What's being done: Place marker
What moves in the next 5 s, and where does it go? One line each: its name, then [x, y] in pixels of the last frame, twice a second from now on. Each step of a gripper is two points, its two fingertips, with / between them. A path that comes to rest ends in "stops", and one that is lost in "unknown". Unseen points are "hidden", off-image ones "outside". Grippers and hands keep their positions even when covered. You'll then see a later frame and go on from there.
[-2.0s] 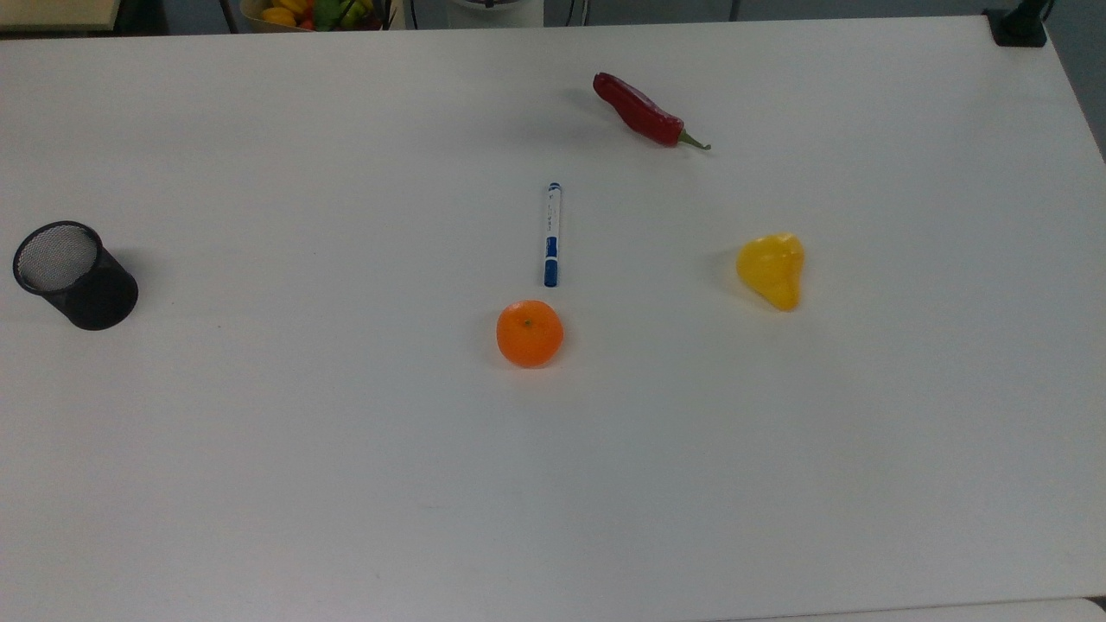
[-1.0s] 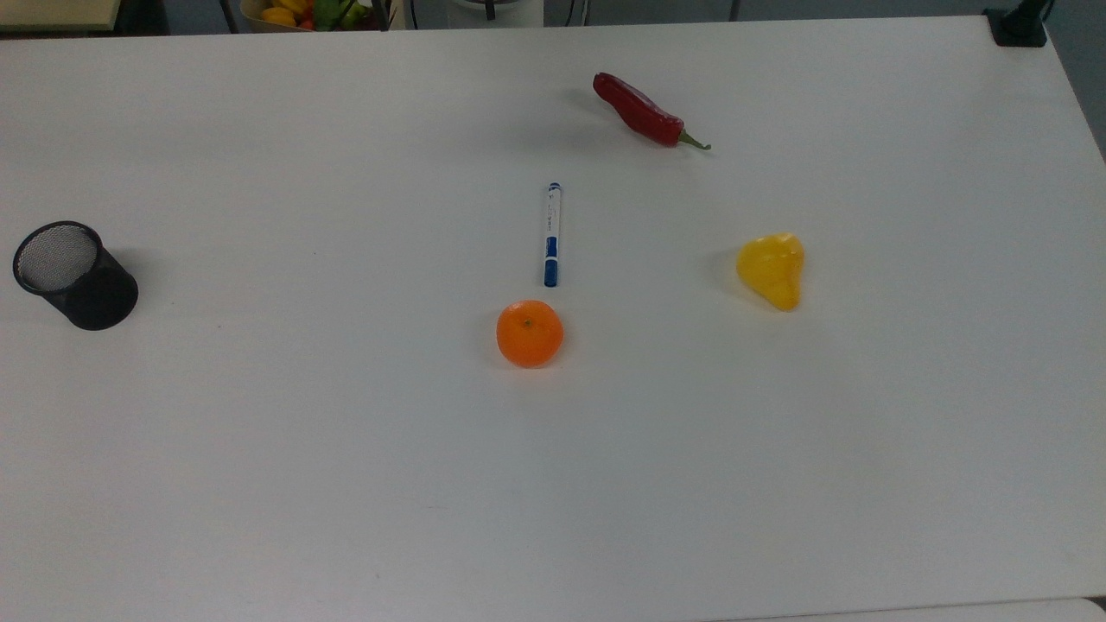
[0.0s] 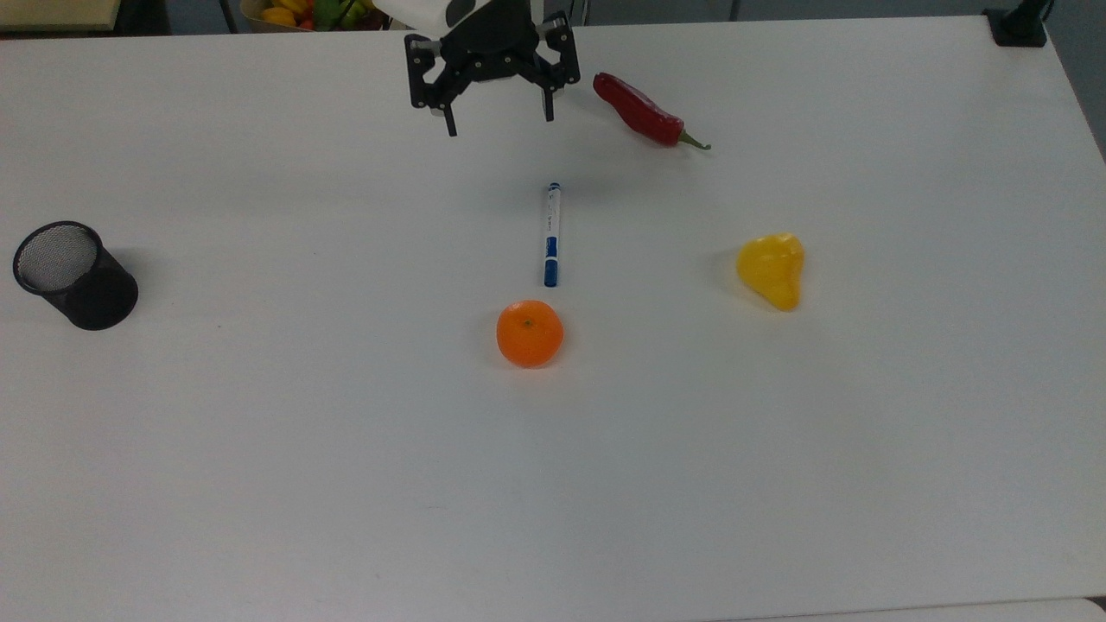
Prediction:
blue and white marker: [553, 235] [553, 235] [553, 235] [553, 235] [553, 235] [553, 235] [549, 237] [542, 228] [507, 170] [462, 123] [394, 100]
black two-finger gripper: [453, 135]/[550, 119] [506, 172]/[593, 163] [509, 206]/[591, 198] [524, 225]/[589, 219] [530, 242]/[580, 237] [533, 247]/[569, 244] [541, 245]/[558, 243] [533, 236]/[552, 235] [497, 179]/[517, 180] [453, 132]/[474, 134] [382, 106]/[402, 110]

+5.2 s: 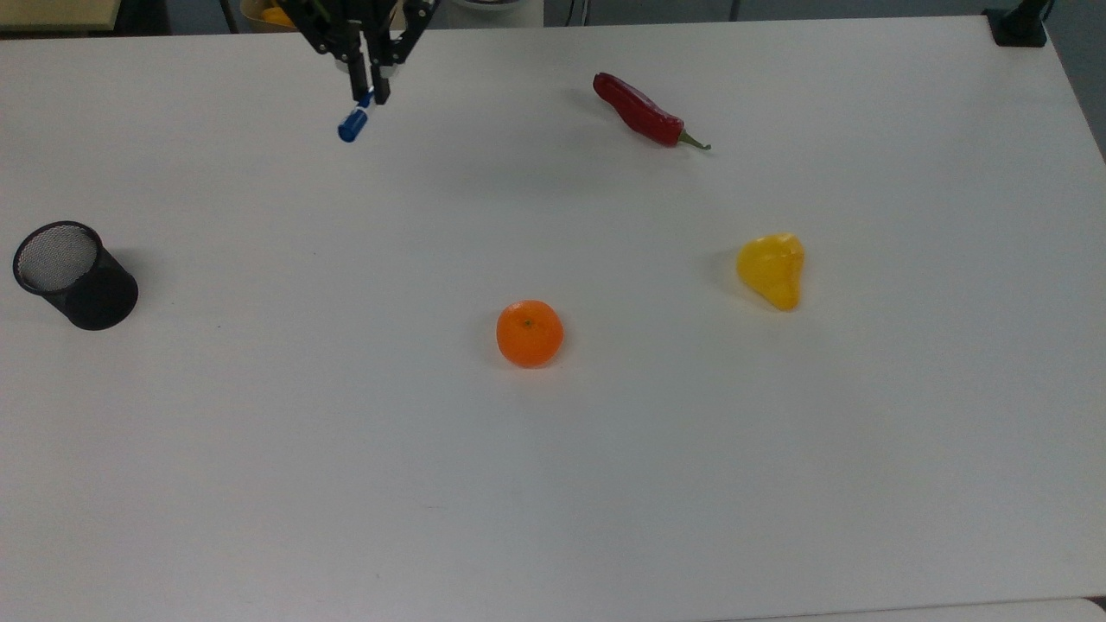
blue and white marker: [373, 93] [198, 92] [53, 128] [9, 180] [12, 221] [25, 260] [42, 280] [53, 270] stops
black two-finger gripper: [359, 98]/[380, 102] [184, 92]/[206, 96] [35, 125]/[56, 136] [1, 175]/[7, 185] [4, 218]/[10, 229] [9, 261]/[24, 273] [29, 278]/[48, 289] [7, 254]/[63, 289] [0, 169]/[62, 219] [53, 93]/[133, 135] [176, 24]/[270, 53]

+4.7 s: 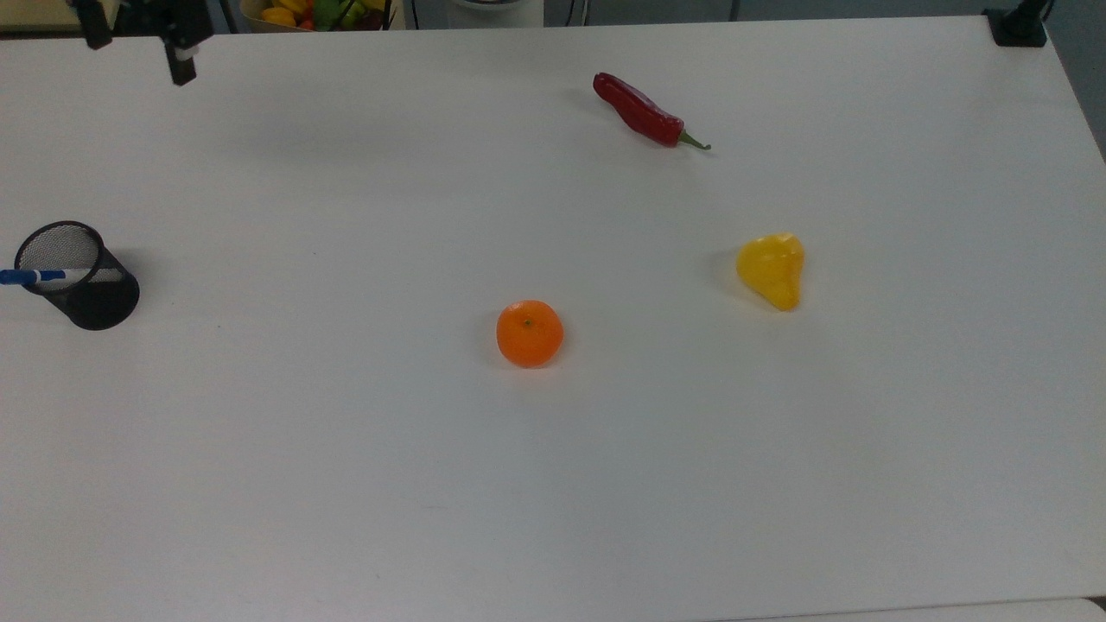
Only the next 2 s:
black two-finger gripper: [99, 47]/[183, 83] [251, 2]/[355, 24] [369, 24]/[478, 17] [403, 42]/[510, 39] [397, 57]/[503, 47]

